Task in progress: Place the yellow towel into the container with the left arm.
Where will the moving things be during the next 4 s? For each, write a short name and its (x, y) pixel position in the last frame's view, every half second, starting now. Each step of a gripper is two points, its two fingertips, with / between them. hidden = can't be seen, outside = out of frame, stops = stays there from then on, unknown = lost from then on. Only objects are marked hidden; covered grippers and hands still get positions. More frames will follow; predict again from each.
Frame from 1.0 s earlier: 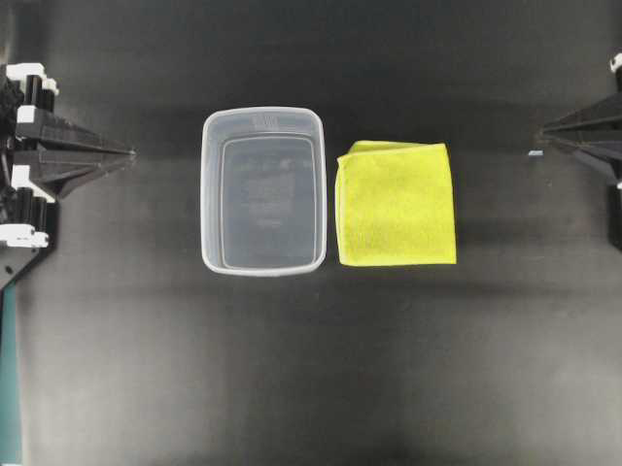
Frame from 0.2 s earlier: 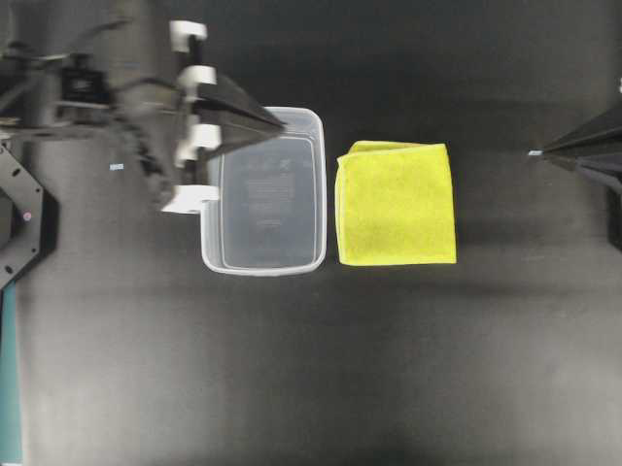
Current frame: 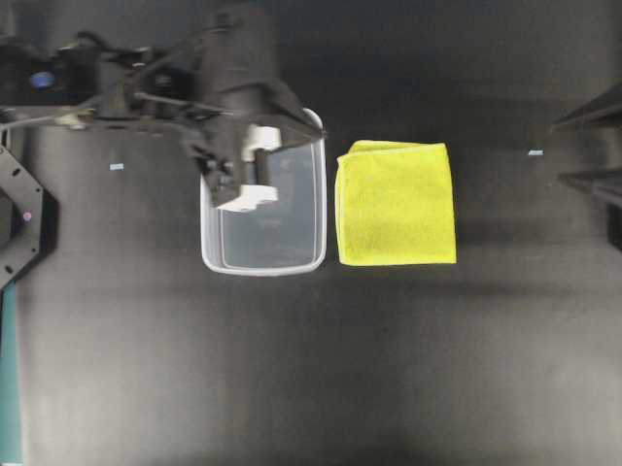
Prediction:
yellow towel: (397, 204) (397, 204) (397, 204) (396, 205) (396, 207) (366, 192) (293, 176) (270, 179) (268, 181)
robot's left gripper: (321, 126)/(322, 133) (373, 108)/(377, 179) (413, 141)/(416, 206) (395, 174)/(393, 233) (392, 206)/(391, 225) (401, 175)/(400, 186) (277, 149)/(276, 162) (262, 156)/(262, 167) (260, 156)/(259, 168)
robot's right gripper: (567, 178)/(560, 116) (602, 169)/(596, 94) outside outside outside outside outside stops

